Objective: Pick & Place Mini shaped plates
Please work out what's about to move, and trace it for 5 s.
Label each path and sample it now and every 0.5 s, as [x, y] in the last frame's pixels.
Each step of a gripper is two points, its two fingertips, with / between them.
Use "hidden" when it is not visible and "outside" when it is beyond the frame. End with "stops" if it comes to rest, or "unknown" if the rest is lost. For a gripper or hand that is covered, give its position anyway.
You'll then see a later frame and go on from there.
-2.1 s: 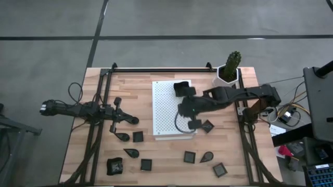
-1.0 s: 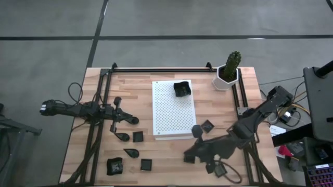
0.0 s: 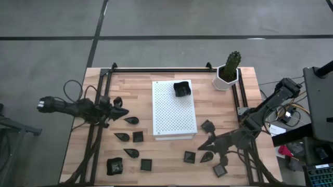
black square mini bowl: [114, 166] [114, 166] [114, 166] [114, 166] [114, 166] [114, 166] [126, 161] [140, 155] [152, 153] [158, 156] [161, 157]
robot's left gripper: [131, 114]/[130, 115] [132, 134]/[131, 137] [119, 150]/[119, 153] [113, 155]/[113, 159] [115, 157]/[115, 161] [115, 159]/[115, 159] [121, 158]/[121, 158] [139, 144]/[139, 144] [149, 148]/[149, 148] [154, 149]/[154, 149] [158, 150]/[158, 150]
robot's right gripper: [198, 149]/[198, 149] [202, 143]/[202, 143] [200, 143]/[200, 143] [200, 144]/[200, 144] [200, 144]/[200, 144] [200, 144]/[200, 144] [199, 143]/[199, 143] [192, 150]/[192, 149] [184, 160]/[181, 155] [176, 167]/[173, 164] [170, 170]/[167, 168]

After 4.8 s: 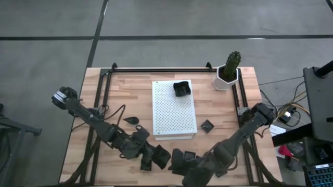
black square mini bowl: [161, 157] [161, 156] [162, 156] [162, 155] [163, 155] [163, 154] [166, 145] [169, 136] [173, 123] [179, 103] [182, 91]
robot's left gripper: [157, 150]/[157, 150] [159, 149]/[159, 149] [158, 148]/[158, 148] [158, 148]/[158, 148] [159, 149]/[159, 149] [159, 148]/[160, 148] [159, 146]/[161, 150] [156, 142]/[157, 148] [156, 139]/[157, 147] [159, 144]/[158, 152] [151, 138]/[150, 146]
robot's right gripper: [172, 171]/[169, 168] [168, 167]/[165, 165] [169, 163]/[167, 161] [169, 161]/[168, 160] [170, 160]/[170, 160] [170, 160]/[170, 160] [171, 158]/[171, 158] [173, 151]/[173, 151] [176, 129]/[176, 129] [184, 107]/[184, 107] [183, 95]/[183, 95]

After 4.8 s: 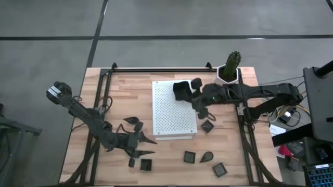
robot's left gripper: [156, 143]/[155, 151] [145, 133]/[143, 141] [142, 129]/[140, 137] [142, 129]/[140, 137] [142, 129]/[140, 137] [142, 129]/[140, 137] [142, 129]/[140, 137] [142, 129]/[140, 137] [142, 129]/[140, 137] [142, 130]/[141, 137] [147, 137]/[146, 144]
robot's right gripper: [184, 100]/[184, 100] [183, 90]/[183, 90] [183, 91]/[183, 91] [183, 92]/[183, 92] [183, 92]/[183, 92] [183, 91]/[183, 91] [184, 92]/[184, 92] [184, 93]/[183, 90] [183, 98]/[183, 96] [183, 111]/[182, 109] [185, 121]/[184, 120]

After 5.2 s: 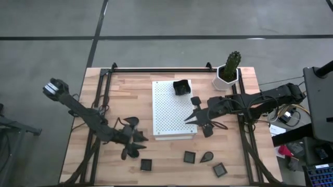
robot's left gripper: [148, 142]/[146, 148] [144, 155]/[142, 161] [139, 164]/[139, 168] [139, 167]/[141, 169] [137, 164]/[139, 166] [138, 163]/[141, 165] [139, 163]/[142, 165] [140, 164]/[143, 167] [148, 168]/[147, 175] [145, 169]/[145, 173] [145, 168]/[145, 172]
robot's right gripper: [185, 123]/[184, 121] [185, 123]/[185, 121] [186, 125]/[185, 123] [187, 126]/[186, 125] [188, 129]/[187, 128] stops

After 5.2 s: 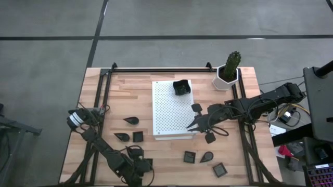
black square mini plate: [147, 164] [150, 165] [152, 161] [161, 158] [167, 155] [173, 152] [176, 151] [176, 152] [176, 151] [176, 148] [176, 143]
robot's left gripper: [146, 169]/[145, 171] [148, 171]/[148, 171] [151, 166]/[151, 166] [160, 163]/[160, 163] [167, 160]/[167, 160] [172, 155]/[172, 155] [173, 156]/[173, 156] [174, 156]/[174, 156] [177, 152]/[176, 156] [179, 148]/[178, 157] [176, 146]/[174, 156]
robot's right gripper: [187, 130]/[187, 129] [187, 130]/[187, 129] [189, 133]/[188, 132] [192, 150]/[190, 149] [184, 155]/[181, 151] [181, 156]/[179, 153] [181, 156]/[180, 154] [180, 155]/[180, 155] [179, 154]/[179, 154] [179, 151]/[179, 151] [179, 148]/[179, 148]

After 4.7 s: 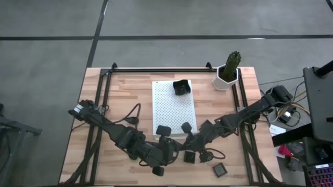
black square mini plate: [176, 146] [177, 140] [180, 132] [180, 130] [181, 128] [182, 125] [186, 117] [185, 109] stops
robot's left gripper: [178, 147]/[176, 156] [174, 147]/[173, 156] [171, 148]/[170, 157] [167, 146]/[166, 156] [156, 145]/[153, 154] [154, 146]/[151, 155] [155, 145]/[152, 154] [156, 142]/[154, 151] stops
robot's right gripper: [179, 149]/[179, 149] [180, 144]/[180, 144] [183, 136]/[183, 136] [183, 133]/[183, 133] [184, 133]/[184, 133] [184, 133]/[184, 133] [188, 123]/[188, 123] [186, 113]/[186, 113] stops

